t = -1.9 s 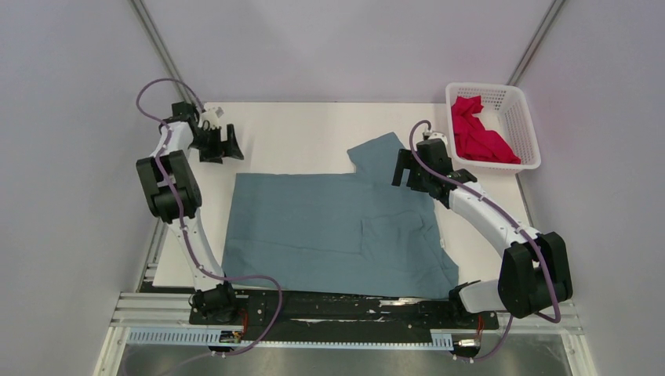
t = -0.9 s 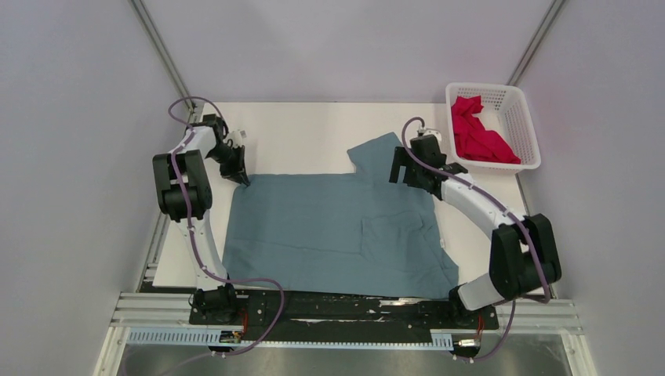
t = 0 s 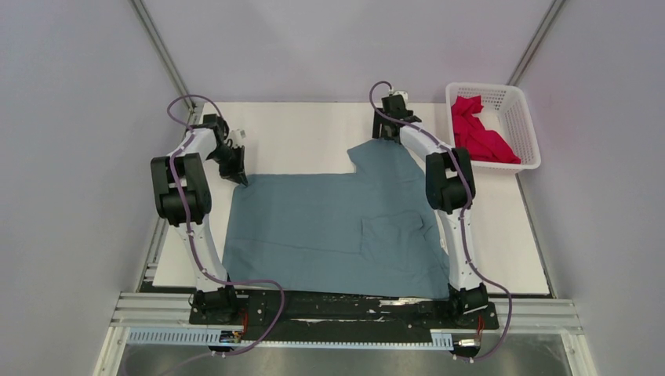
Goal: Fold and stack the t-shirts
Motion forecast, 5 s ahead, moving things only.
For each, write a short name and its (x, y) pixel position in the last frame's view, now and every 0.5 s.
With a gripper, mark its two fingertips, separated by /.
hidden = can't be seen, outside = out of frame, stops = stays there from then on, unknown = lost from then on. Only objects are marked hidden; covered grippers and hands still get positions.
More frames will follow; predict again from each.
blue-grey t-shirt: (342, 226) (342, 226) (341, 228) (341, 234) (340, 245) (340, 248) (341, 249) (341, 249) (339, 237) (335, 202) (331, 188)
robot's left gripper: (248, 184)/(248, 184) (247, 181)/(247, 181) (248, 183)/(248, 183) (248, 196)/(248, 196) (238, 206)/(238, 206) (236, 212)/(236, 212) (197, 234)/(217, 208) (259, 215)/(280, 199) (271, 235)/(292, 220) (290, 226)/(310, 212) (335, 239)/(358, 230)
robot's right gripper: (380, 135)/(401, 136) (393, 141)/(394, 141) (397, 145)/(398, 145) (400, 177)/(401, 177) (420, 209)/(421, 209) (425, 228)/(426, 229) (413, 260)/(446, 268) (392, 250)/(422, 259) (389, 210)/(414, 225) (370, 121)/(390, 132) (338, 109)/(355, 117)

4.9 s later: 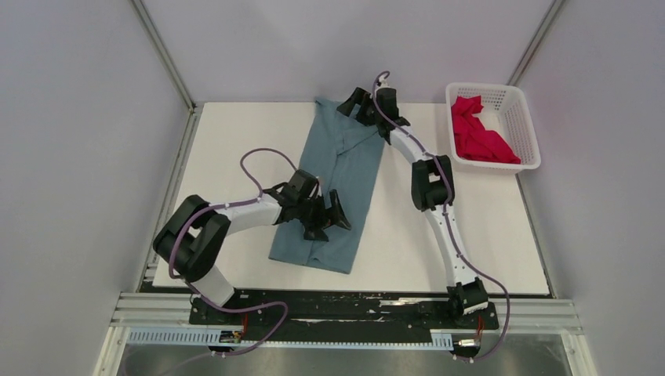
blue-grey t-shirt: (330, 188) (331, 187) (332, 187) (333, 188) (336, 196) (340, 176) (341, 164) stops
robot's left gripper: (329, 238)/(351, 228) (321, 223)/(347, 217) (264, 258)/(289, 246) (284, 260)/(293, 255) (293, 271)/(293, 271) (309, 229)/(309, 229) (317, 163)/(317, 163) (317, 156)/(319, 155) (301, 156)/(322, 146) (287, 202)/(310, 191) (300, 203)/(305, 200)
robot's right gripper: (340, 109)/(357, 117) (347, 94)/(371, 98) (346, 230)/(372, 225) (344, 268)/(359, 262) (360, 281)/(361, 280) (360, 238)/(361, 237) (375, 179)/(376, 179) (376, 166)/(377, 166) (363, 159)/(388, 161) (361, 206)/(387, 210) (365, 208)/(376, 211)

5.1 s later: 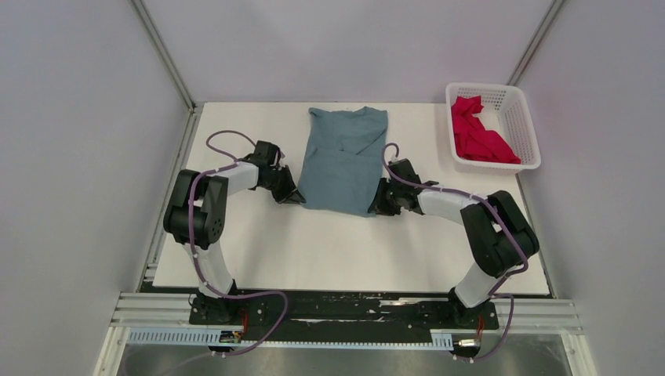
blue-grey t-shirt: (343, 162) (339, 195) (341, 216) (345, 207) (346, 196) (344, 191) stops
robot's left gripper: (304, 201)/(304, 201) (297, 236)/(297, 236) (289, 249)/(289, 249) (302, 199)/(302, 199) (315, 157)/(315, 157) (316, 153)/(319, 151) (310, 144)/(329, 132) (318, 175)/(337, 164) (310, 180)/(330, 169) (294, 179)/(317, 170) (315, 181)/(315, 181)
robot's right gripper: (369, 211)/(372, 211) (368, 243)/(369, 244) (374, 275)/(374, 275) (382, 223)/(383, 223) (389, 187)/(390, 188) (387, 173)/(390, 175) (382, 152)/(403, 164) (361, 164)/(380, 175) (368, 153)/(389, 161) (390, 168)/(416, 174) (404, 156)/(432, 162)

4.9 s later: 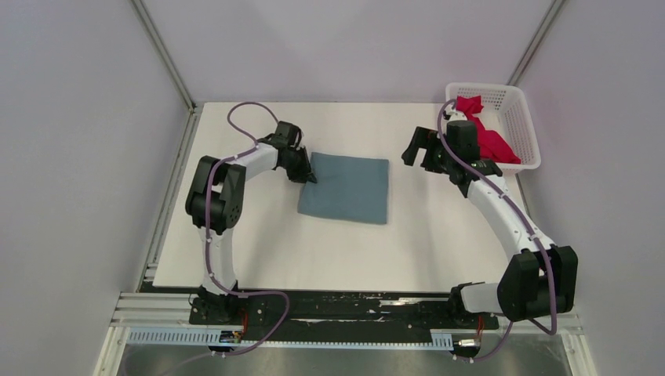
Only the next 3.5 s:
blue-grey t-shirt: (345, 188) (319, 178) (272, 170) (232, 158) stops
robot's left gripper: (314, 182)/(316, 182) (291, 165)/(291, 165) (251, 157)/(251, 157) (204, 147)/(204, 147) (207, 147)/(207, 147) (201, 155)/(209, 149) (172, 135)/(195, 116) (235, 212)/(259, 198)
robot's right gripper: (403, 156)/(432, 162) (407, 157)/(437, 163) (416, 159)/(447, 164) (419, 154)/(450, 159) (419, 146)/(451, 151) (417, 147)/(448, 152) (417, 149)/(448, 155) (416, 197)/(445, 206)

